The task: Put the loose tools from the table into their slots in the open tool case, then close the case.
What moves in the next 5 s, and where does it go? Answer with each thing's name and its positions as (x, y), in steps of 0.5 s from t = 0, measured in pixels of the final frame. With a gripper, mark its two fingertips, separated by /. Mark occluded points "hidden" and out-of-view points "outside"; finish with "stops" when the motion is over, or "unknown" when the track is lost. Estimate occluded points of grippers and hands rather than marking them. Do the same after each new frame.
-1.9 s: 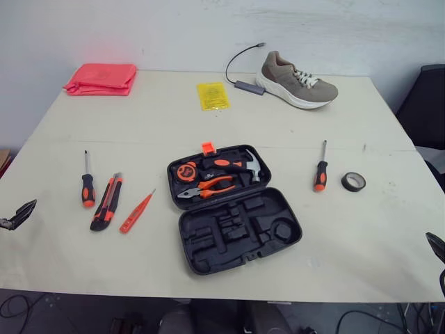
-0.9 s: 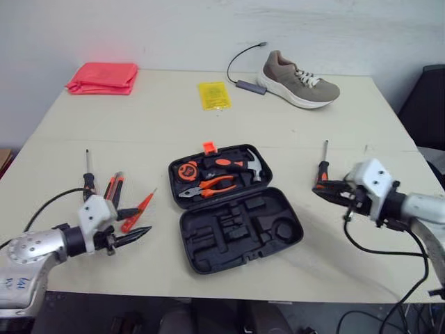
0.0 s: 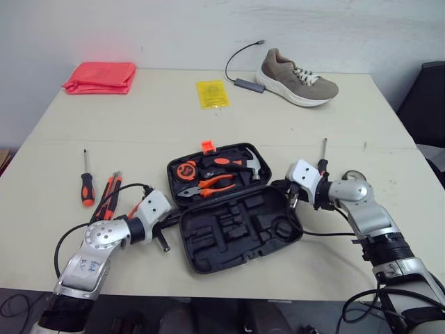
black tool case: (231, 209) (238, 211) (237, 219) (241, 219) (243, 219) (240, 219) (237, 219) (238, 219) (240, 219) stops
black and orange Phillips screwdriver: (88, 182) (93, 179) (93, 179) (90, 181) (90, 180) (84, 183) (80, 185) (81, 185) (84, 183) (91, 169) (101, 146)
left gripper: (186, 211)/(188, 214) (194, 199)/(195, 202) (195, 199)/(195, 202) (195, 206)/(196, 209) (140, 204)/(148, 209) (17, 187)/(52, 198) (21, 191)/(55, 196) (34, 194)/(67, 190) (63, 189)/(92, 187) (82, 175)/(105, 176) (94, 155)/(109, 158)
right gripper: (270, 186)/(271, 182) (279, 205)/(280, 202) (282, 219)/(284, 215) (283, 213)/(285, 210) (327, 218)/(335, 212) (390, 241)/(422, 221) (358, 215)/(389, 191) (315, 203)/(339, 171) (297, 208)/(316, 173) (290, 213)/(308, 176) (287, 216)/(304, 178)

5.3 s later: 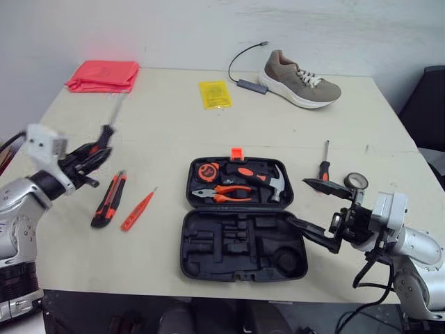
black and orange Phillips screwdriver: (107, 132) (191, 191) (229, 218) (234, 219) (234, 216) (233, 214) (233, 213) (234, 213) (234, 214) (233, 215) (231, 216)
left gripper: (102, 143)/(112, 148) (173, 192)/(175, 200) (209, 215)/(206, 224) (216, 217)/(214, 226) (218, 214)/(215, 224) (219, 211)/(217, 222) (223, 210)/(222, 219) (228, 210)/(226, 217) (232, 209)/(231, 214) (234, 203)/(234, 210) (235, 196)/(237, 205)
right gripper: (286, 219)/(302, 180) (293, 228)/(308, 188) (296, 234)/(310, 195) (296, 238)/(310, 200) (297, 241)/(311, 203) (297, 244)/(312, 206) (297, 244)/(313, 206) (297, 242)/(313, 205) (297, 241)/(313, 205) (302, 237)/(320, 203) (307, 232)/(329, 200)

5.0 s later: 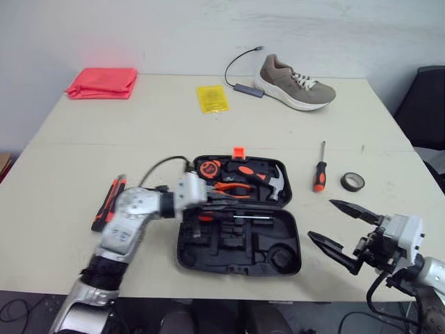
black tool case: (240, 216) (239, 216) (238, 216) (236, 216) (236, 215) (235, 215) (231, 214) stops
black and orange Phillips screwdriver: (231, 216) (230, 217) (229, 218) (227, 218) (227, 216) (226, 216) (222, 216) stops
black and orange flathead screwdriver: (321, 170) (321, 170) (320, 170) (318, 168) (318, 166) (317, 165) (315, 161) (300, 149) (274, 150) (260, 184) (247, 217)
orange voltage tester pen: (137, 213) (137, 213) (136, 214) (133, 216) (131, 215) (130, 216) (126, 218) stops
left gripper: (235, 196)/(237, 205) (113, 180)/(130, 197) (16, 205)/(49, 214) (129, 155)/(148, 184) (193, 178)/(199, 217) (199, 183)/(203, 223) (201, 186)/(204, 226) (202, 190)/(203, 232) (197, 196)/(195, 240) (188, 201)/(187, 244) (179, 205)/(178, 247)
right gripper: (307, 232)/(329, 200) (369, 237)/(404, 215) (403, 239)/(444, 221) (341, 186)/(377, 182) (314, 189)/(339, 177) (303, 182)/(330, 175) (306, 177)/(327, 173) (303, 170)/(317, 164) (287, 171)/(298, 162) (277, 197)/(284, 188) (266, 223)/(269, 215)

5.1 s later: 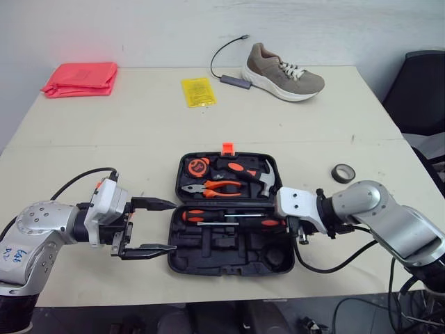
left gripper: (177, 206)/(177, 248) (177, 205)/(177, 246) (178, 204)/(178, 244) (180, 203)/(181, 244) (181, 202)/(182, 243) (182, 201)/(183, 241) (182, 200)/(184, 239) (127, 186)/(138, 219) (22, 202)/(51, 221) (62, 206)/(88, 229) (101, 215)/(128, 231)
right gripper: (264, 228)/(266, 220) (265, 231)/(267, 223) (264, 233)/(266, 222) (253, 228)/(256, 206) (246, 225)/(249, 204) (242, 225)/(245, 210) (238, 225)/(240, 217) (295, 226)/(305, 197) (380, 235)/(403, 205) (330, 227)/(348, 191) (290, 233)/(303, 190)

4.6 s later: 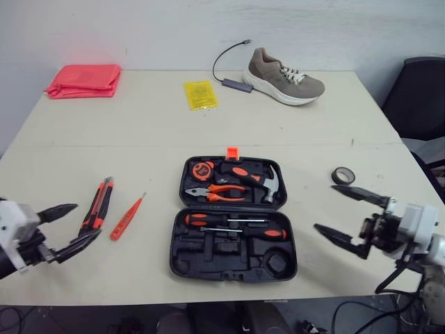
orange voltage tester pen: (127, 218) (127, 218) (132, 216) (154, 200) (205, 229) (209, 239) (209, 236) (207, 237) (206, 237) (210, 237) (212, 237)
left gripper: (78, 205)/(102, 230) (106, 217)/(135, 231) (122, 219)/(142, 226) (147, 205)/(155, 209) (190, 223)/(185, 238) (200, 236)/(196, 244) (200, 233)/(196, 241) (199, 234)/(195, 243) (199, 232)/(196, 241) (206, 226)/(204, 233) (210, 225)/(208, 230)
right gripper: (314, 225)/(330, 186) (284, 235)/(296, 191) (276, 241)/(288, 193) (277, 244)/(289, 198) (286, 248)/(297, 202) (286, 256)/(296, 210) stops

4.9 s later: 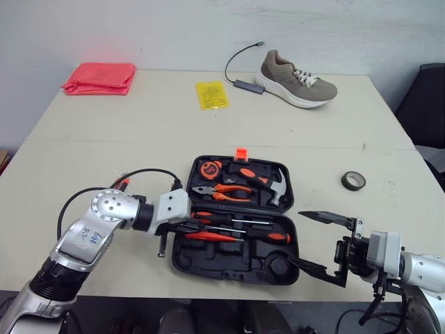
orange voltage tester pen: (213, 237) (211, 237) (211, 241) (211, 241) (212, 241) (212, 241) (212, 243) stops
left gripper: (210, 225)/(208, 230) (210, 225)/(208, 229) (207, 230)/(206, 234) (209, 232)/(208, 235) (211, 233)/(209, 236) (213, 234)/(212, 237) (211, 234)/(210, 237) (212, 233)/(211, 237) (216, 238)/(215, 242) (217, 241)/(216, 246) (216, 248)/(216, 251)

